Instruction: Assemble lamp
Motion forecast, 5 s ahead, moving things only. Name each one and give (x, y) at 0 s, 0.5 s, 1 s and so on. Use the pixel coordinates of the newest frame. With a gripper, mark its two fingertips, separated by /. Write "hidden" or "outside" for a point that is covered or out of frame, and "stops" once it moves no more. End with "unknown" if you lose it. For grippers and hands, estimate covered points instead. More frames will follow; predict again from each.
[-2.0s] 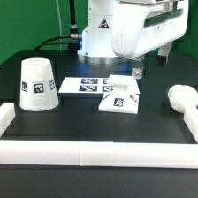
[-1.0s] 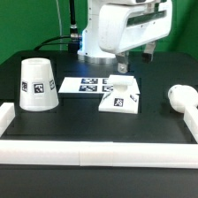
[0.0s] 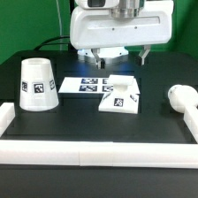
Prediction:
white lamp base: (119, 96) (119, 96) (119, 96) (120, 96) (120, 96) (130, 105) (154, 121) (168, 127) (173, 129) stops
gripper: (104, 68)/(136, 66) (105, 69)/(138, 70) (104, 81)/(136, 82) (108, 84)/(132, 84) (108, 84)/(132, 84) (116, 92)/(142, 92) (141, 108)/(171, 106) (160, 117)/(192, 115) (157, 116)/(194, 114) (154, 112)/(194, 110) (161, 87)/outside

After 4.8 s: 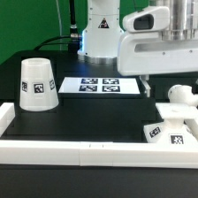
white lamp bulb: (183, 98) (183, 98) (183, 98) (183, 98) (183, 98) (183, 98) (183, 98) (182, 91) (181, 72) (182, 58) (183, 50)
gripper: (154, 96)/(192, 93) (172, 86)/outside (171, 84)/outside (168, 82)/outside (167, 87)/outside (168, 99)/outside (168, 102)/(196, 101) (169, 100)/(195, 98) (166, 64)/(195, 61) (171, 71)/outside (168, 55)/outside

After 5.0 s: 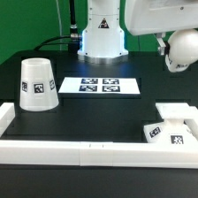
white lamp bulb: (183, 50) (183, 53) (183, 56) (182, 59) (182, 64) (184, 72) (182, 79) (180, 81) stops
gripper: (168, 55)/outside (167, 58)/outside (168, 48)/outside (167, 52)/outside (166, 58)/(196, 58) (169, 66)/outside (167, 72)/(196, 71) (167, 75)/(196, 74) (163, 72)/outside (167, 44)/outside (167, 50)/outside

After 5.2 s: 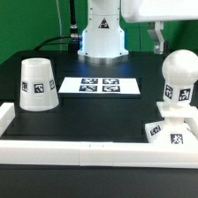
white lamp base: (174, 129) (174, 129) (174, 129) (174, 129) (174, 129) (174, 129) (175, 132) stops
gripper: (165, 53)/outside (165, 57)/outside (160, 73)/(195, 66) (163, 79)/(192, 73) (163, 79)/(192, 74) (158, 76)/(195, 76) (162, 74)/(196, 79) (171, 73)/(196, 81) (167, 72)/outside (163, 74)/outside (161, 77)/outside

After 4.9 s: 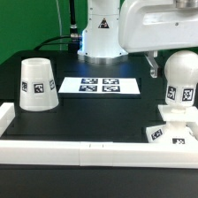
white lamp base: (175, 133) (175, 133) (175, 133) (175, 133) (172, 131) (171, 130) (171, 129) (173, 130) (174, 130) stops
white lamp bulb: (182, 81) (182, 81) (182, 81) (182, 81) (179, 81) (177, 82) (178, 82) (180, 82) (180, 83) (179, 83) (178, 83)
gripper: (161, 76)/outside (164, 80)/(196, 71) (176, 84)/(186, 72) (185, 85)/(182, 71) (181, 83)/(180, 72) (168, 83)/(185, 72) (164, 81)/(194, 75) (162, 81)/outside (163, 79)/outside (166, 79)/(196, 82) (160, 80)/outside

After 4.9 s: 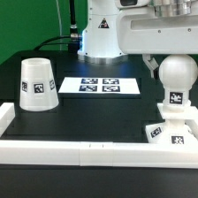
gripper: (161, 79)/outside (156, 82)/outside (162, 82)/outside (165, 85)/(190, 75) (177, 87)/(185, 75) (185, 90)/(174, 77) (184, 89)/(170, 79) (179, 89)/(171, 79) (171, 89)/(180, 79) (166, 88)/(187, 81) (161, 86)/(194, 83)

